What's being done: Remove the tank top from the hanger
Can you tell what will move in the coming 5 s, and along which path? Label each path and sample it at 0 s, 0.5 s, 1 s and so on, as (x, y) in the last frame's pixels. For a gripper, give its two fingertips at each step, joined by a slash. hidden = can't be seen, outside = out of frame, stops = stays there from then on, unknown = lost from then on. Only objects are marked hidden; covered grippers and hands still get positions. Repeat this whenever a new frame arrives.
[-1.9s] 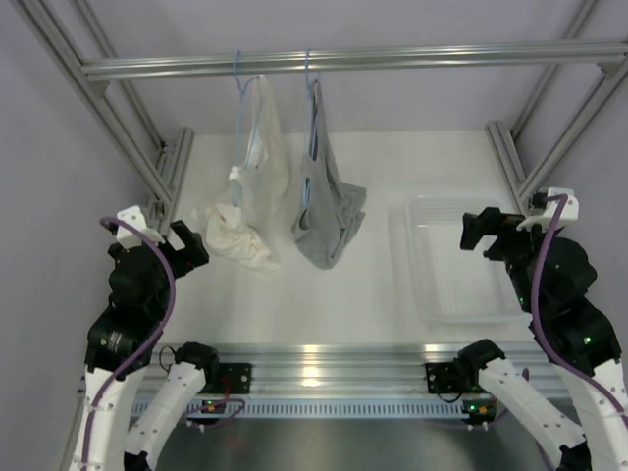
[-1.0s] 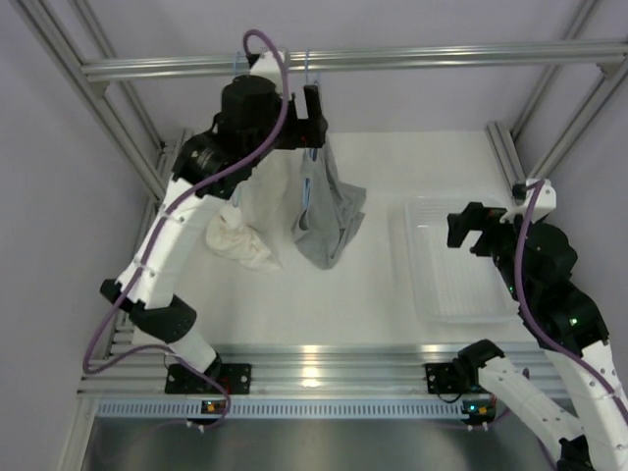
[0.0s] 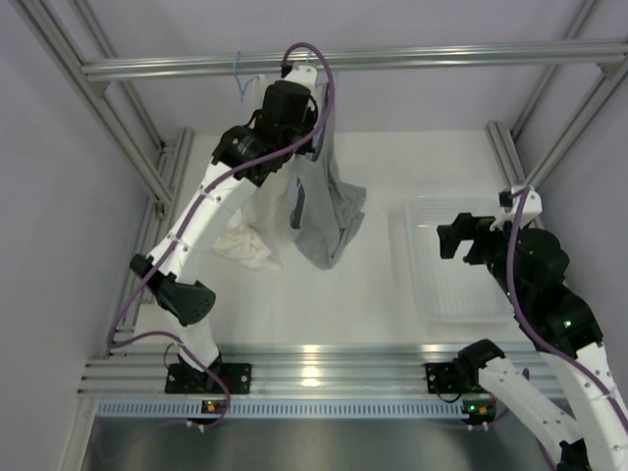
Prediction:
grey tank top: (325, 194) (323, 193) (319, 210) (315, 231) (315, 235) (315, 235) (316, 232) (318, 233) (309, 246) (309, 247) (310, 261)
blue wire hanger: (310, 132) (302, 134) (298, 173) (300, 211) (304, 216) (304, 215) (300, 216) (292, 214) (290, 171) (289, 114) (253, 83)
robot's left gripper: (304, 135)/(305, 135) (302, 128)/(302, 128) (289, 187)/(290, 187) (289, 226)/(289, 227) (296, 228)/(297, 228) (296, 227)/(297, 227) (287, 227)/(288, 227) (275, 236)/(275, 236) (275, 201)/(275, 201) (290, 156)/(290, 156) (260, 113)/(260, 114)
robot's right gripper: (440, 226)/(481, 224) (422, 233)/(460, 229) (396, 222)/(428, 212) (344, 192)/(361, 181) (346, 183)/(366, 172) (350, 184)/(352, 183) (375, 168)/(376, 168) (383, 165)/(384, 165) (345, 215)/(346, 215) (317, 252)/(317, 252) (322, 257)/(323, 256)

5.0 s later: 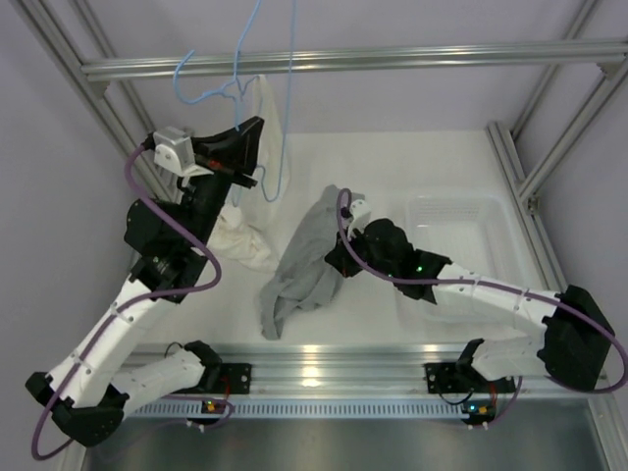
grey tank top: (310, 262) (315, 257) (315, 257) (315, 257) (315, 257) (315, 257) (315, 257) (312, 252) (332, 257) (356, 226) (410, 204)
blue wire hanger: (250, 81) (257, 171) (277, 171) (292, 124) (293, 126) (291, 127) (292, 128) (289, 128) (293, 129) stops
robot's left gripper: (259, 118)/(259, 118) (251, 196)/(252, 196) (276, 170)/(276, 170) (294, 122)/(294, 122) (294, 137)/(294, 137) (257, 176)/(296, 178) (213, 234)/(249, 242) (216, 247)/(252, 256) (211, 246)/(248, 254) (194, 247)/(232, 249) (191, 247)/(230, 248)
robot's right gripper: (327, 257)/(327, 256) (348, 252)/(367, 247) (362, 219)/(397, 210) (379, 222)/(416, 214) (376, 226)/(413, 216) (343, 257)/(371, 240) (312, 287)/(337, 267) (301, 277)/(320, 264) (326, 273)/(327, 272) (357, 215)/(358, 214) (444, 181)/(446, 181)

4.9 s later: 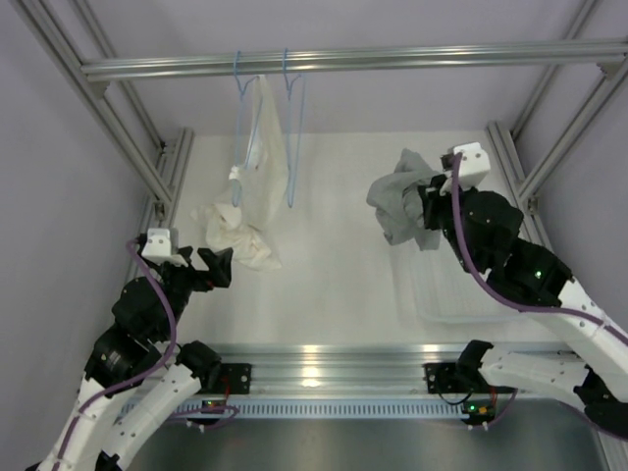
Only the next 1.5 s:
grey tank top: (406, 200) (437, 229) (456, 251) (456, 260)
robot's left gripper: (191, 247)/(230, 248) (191, 247)/(230, 247) (160, 250)/(199, 236) (143, 259)/(179, 237)
robot's right gripper: (426, 185)/(428, 184) (467, 209)/(469, 209) (451, 224)/(492, 230) (485, 207)/(535, 214)

